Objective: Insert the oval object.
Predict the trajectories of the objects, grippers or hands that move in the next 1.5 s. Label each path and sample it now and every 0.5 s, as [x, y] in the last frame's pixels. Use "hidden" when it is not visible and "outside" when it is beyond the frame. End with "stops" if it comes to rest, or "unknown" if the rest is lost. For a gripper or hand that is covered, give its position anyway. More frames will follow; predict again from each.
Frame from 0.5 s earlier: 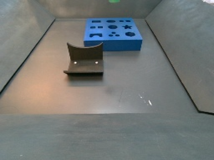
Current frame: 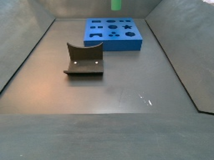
green oval peg: [116, 5] [113, 9] [111, 11] [111, 11]

